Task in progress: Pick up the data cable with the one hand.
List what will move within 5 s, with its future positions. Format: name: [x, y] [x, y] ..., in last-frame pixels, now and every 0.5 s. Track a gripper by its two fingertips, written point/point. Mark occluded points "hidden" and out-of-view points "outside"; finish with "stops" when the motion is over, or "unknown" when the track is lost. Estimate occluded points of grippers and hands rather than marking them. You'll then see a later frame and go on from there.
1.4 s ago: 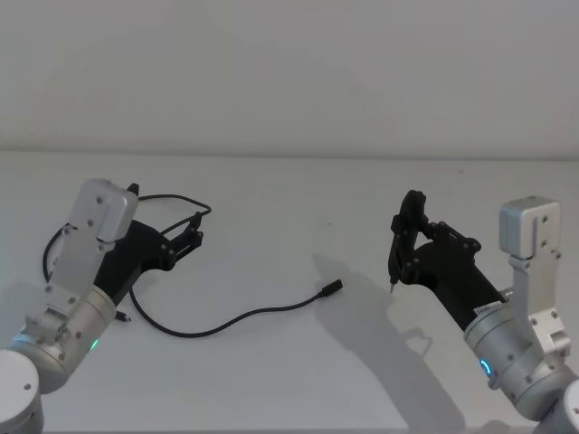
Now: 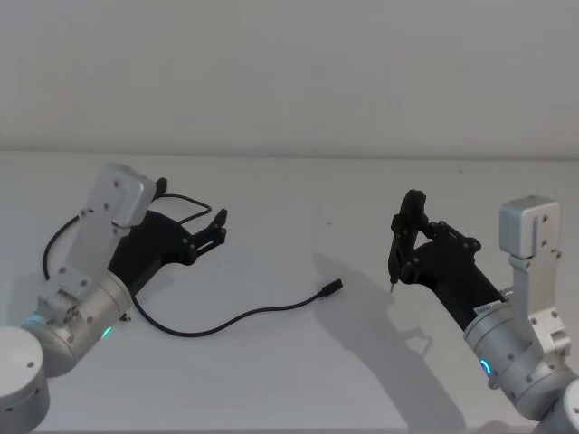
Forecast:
robot's left gripper: [164, 182]/[220, 214] [197, 187]/[246, 224] [208, 192]/[246, 234] [217, 204]/[248, 252] [225, 223]/[252, 272] [240, 236]/[266, 284] [251, 254]/[277, 299] [252, 262]/[277, 308] [253, 267]/[276, 313] [253, 274]/[275, 320] [252, 278]/[273, 322]

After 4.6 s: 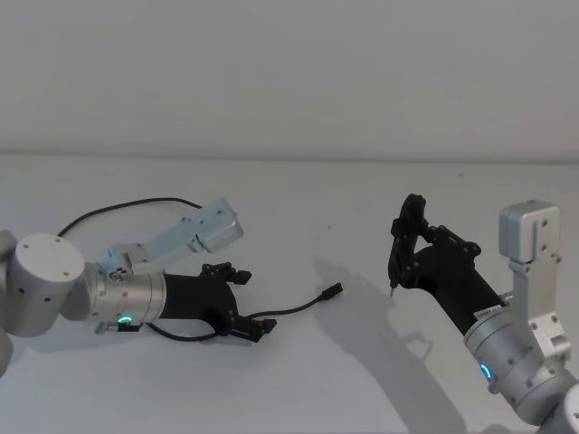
black data cable: [167, 269] [167, 269] [166, 266] [163, 264] [165, 255] [174, 250] [179, 246] stops
black electric test pen: [404, 236] [404, 236] [404, 236] [404, 236] [417, 209] [435, 174] [440, 156] [440, 148] stops
robot's left gripper: [252, 275]/[274, 321] [253, 280]/[273, 320] [257, 290]/[267, 310] [258, 298]/[260, 301] [264, 283]/[266, 287] [276, 260]/[277, 263] [282, 250]/[283, 254] stops
robot's right gripper: [397, 219]/[413, 214] [397, 219]/[413, 214] [397, 219]/[413, 214] [397, 219]/[413, 214] [408, 194]/[425, 190] [435, 148]/[451, 147] [443, 127]/[458, 129] [446, 120]/[459, 123] [445, 119]/[459, 122] [441, 120]/[454, 122] [439, 120]/[453, 122]

